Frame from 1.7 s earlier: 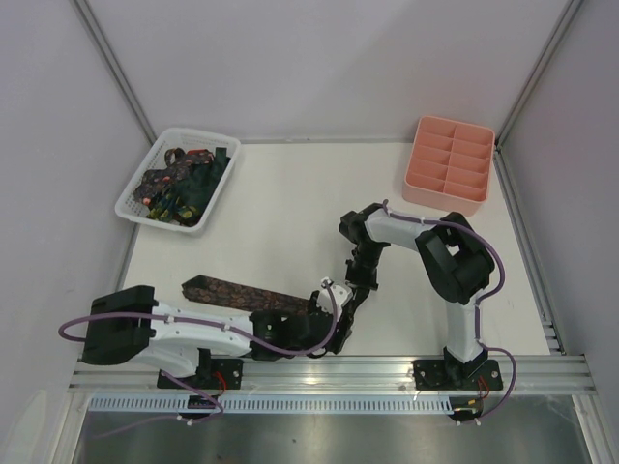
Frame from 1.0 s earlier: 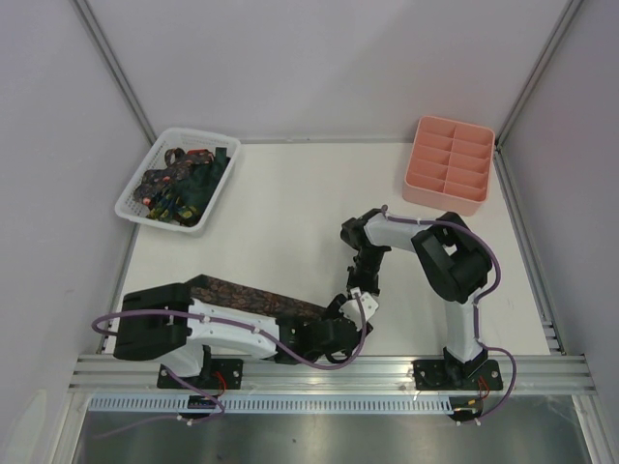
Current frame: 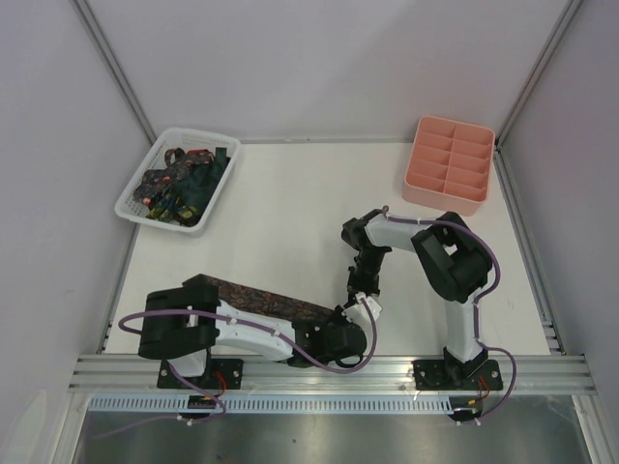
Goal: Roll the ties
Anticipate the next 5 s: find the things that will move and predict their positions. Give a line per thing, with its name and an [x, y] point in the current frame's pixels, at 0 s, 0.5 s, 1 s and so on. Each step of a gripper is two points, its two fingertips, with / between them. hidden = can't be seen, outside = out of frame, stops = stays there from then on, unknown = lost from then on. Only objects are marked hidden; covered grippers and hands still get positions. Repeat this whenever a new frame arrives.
dark patterned tie: [268, 304] [268, 304] [267, 305] [259, 305] [252, 305] [248, 305] [250, 305] stops
robot's left gripper: [346, 318]/[351, 323] [344, 317]/[349, 321] [339, 318]/[343, 320] [320, 323]/[324, 324] [306, 326]/[310, 325] [294, 327]/[297, 326] [300, 323]/[303, 323] stops
robot's right gripper: [352, 320]/[352, 320] [347, 315]/[353, 317] [335, 293]/[360, 301] [338, 282]/[358, 286] [323, 291]/[331, 292] [312, 303]/[324, 305] [309, 309]/[325, 311] [307, 312]/[318, 309] [304, 308]/[308, 302] [295, 317]/[295, 312] [298, 322]/[297, 318]

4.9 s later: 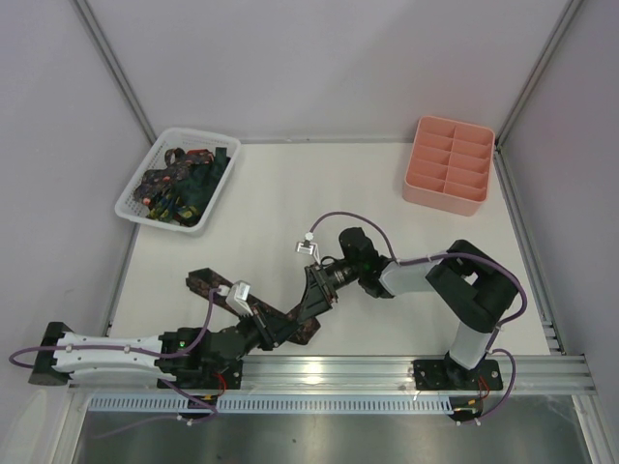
robot's left gripper: [297, 322]/[299, 321] [298, 324]/[301, 323] [298, 326]/[301, 326] [284, 326]/[298, 326] [277, 315]/[291, 314] [262, 322]/[262, 322] [265, 321]/[265, 321] [281, 321]/[281, 321] [278, 320]/[278, 320] stops
robot's right gripper: [297, 321]/[296, 316] [299, 323]/[298, 321] [300, 324]/[300, 323] [299, 325]/[299, 324] [300, 334]/[301, 333] [295, 341]/[296, 340] [296, 350]/[298, 349] [295, 348]/[300, 346] [294, 347]/[304, 343] [293, 335]/[306, 330] [307, 293]/[317, 291]

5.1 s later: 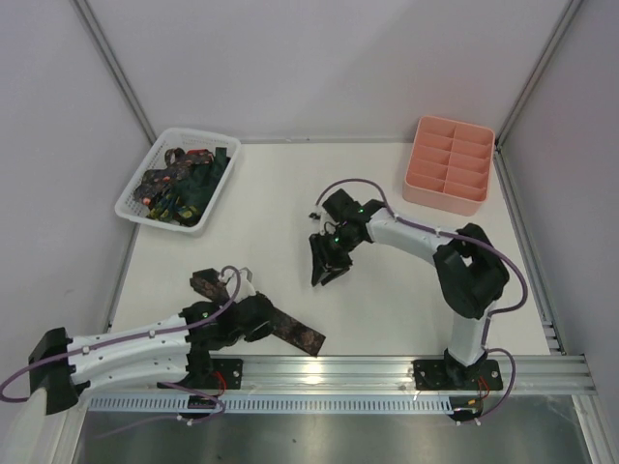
dark patterned tie: [258, 313] [262, 312] [280, 300] [293, 285] [290, 278] stops
robot's left gripper: [274, 324]/[274, 324] [281, 326]/[281, 326] [305, 313]/[305, 313] [308, 291]/[308, 291] [301, 282]/[307, 279] [333, 279]/[333, 279] [330, 277]/[330, 277] [328, 279]/[328, 279] [326, 280]/[326, 280] [317, 275]/[321, 274] [331, 281]/[346, 291]
robot's right gripper: [313, 285]/[322, 284] [348, 288]/[357, 289] [364, 285]/[372, 287] [374, 272]/[383, 276] [365, 265]/[374, 270] [357, 259]/[371, 270] [342, 270]/[354, 280] [331, 279]/[343, 289] [330, 283]/[336, 288] [336, 284]/[337, 285] [354, 283]/[355, 284]

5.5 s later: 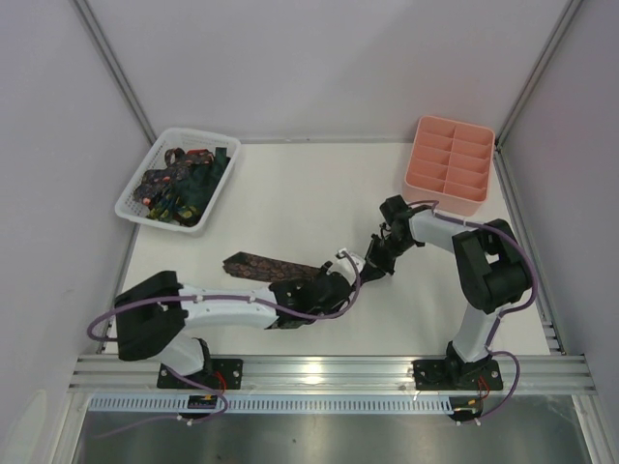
dark patterned tie: [294, 276] [300, 276] [306, 276] [306, 277] [305, 277] [305, 277] [307, 273] stops
robot's left gripper: [331, 284]/[342, 293] [342, 276]/[342, 276] [341, 279]/[341, 279] [347, 280]/[347, 280] [338, 283]/[338, 283] [321, 278]/[321, 278] [305, 271]/[305, 271] [325, 266]/[325, 266] [340, 262]/[340, 262] [339, 268]/[339, 268] [341, 271]/[341, 271]
robot's right gripper: [356, 281]/[358, 282] [358, 279]/[360, 279] [360, 281]/[362, 282] [354, 277]/[356, 278] [341, 282]/[343, 283] [339, 284]/[341, 285] [330, 277]/[346, 283] [347, 252]/[373, 263] [353, 263]/[370, 275] [351, 267]/[365, 279] [350, 269]/[363, 281]

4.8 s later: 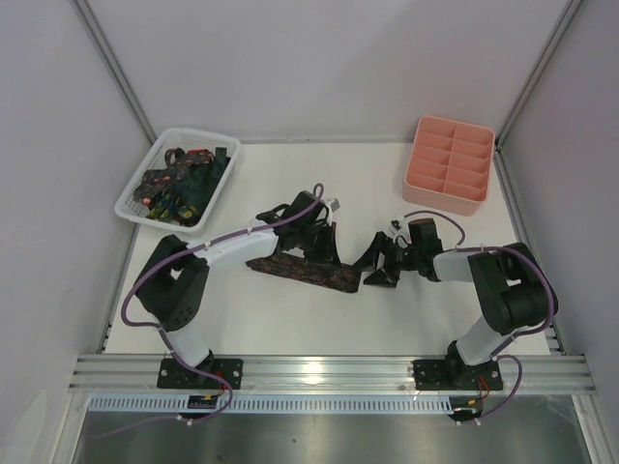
dark patterned tie: [307, 271] [304, 269] [301, 268] [301, 267] [304, 268] [310, 270] [317, 270] stops
robot's left gripper: [340, 267]/[340, 267] [329, 271]/[329, 271] [328, 272]/[328, 272] [327, 272]/[327, 272] [329, 270]/[329, 270] [342, 281]/[342, 281] [335, 285]/[335, 285] [318, 280]/[318, 280] [330, 261]/[330, 261] [330, 261]/[330, 261] [323, 264]/[323, 264]
robot's right gripper: [351, 269]/[364, 280] [347, 272]/[360, 283] [339, 263]/[351, 274] [341, 268]/[350, 276] [341, 264]/[344, 267] [338, 267]/[343, 270] [337, 280]/[343, 281] [340, 278]/[346, 280] [342, 276]/[347, 279] [338, 263]/[344, 266] [331, 260]/[348, 267]

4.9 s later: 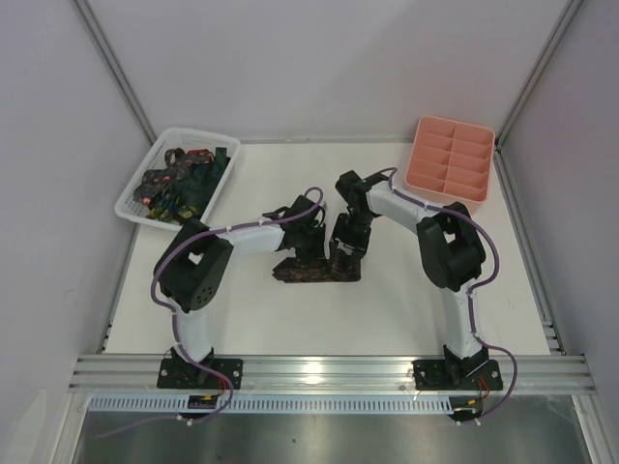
robot's left gripper: [325, 263]/[325, 263] [321, 259]/[321, 259] [323, 260]/[323, 260] [327, 256]/[327, 256] [321, 260]/[321, 260] [314, 260]/[314, 260] [306, 262]/[306, 262] [304, 261]/[304, 261] [305, 262]/[305, 262] [339, 258]/[339, 258] [337, 268]/[337, 268]
robot's right gripper: [332, 260]/[347, 266] [333, 234]/[363, 238] [341, 243]/[355, 217] [340, 267]/[343, 241] [337, 279]/[339, 253] [338, 285]/[340, 258] [338, 282]/[338, 265] [338, 287]/[340, 260] [341, 247]/[360, 223] [374, 232]/[395, 238] [359, 252]/[375, 264]

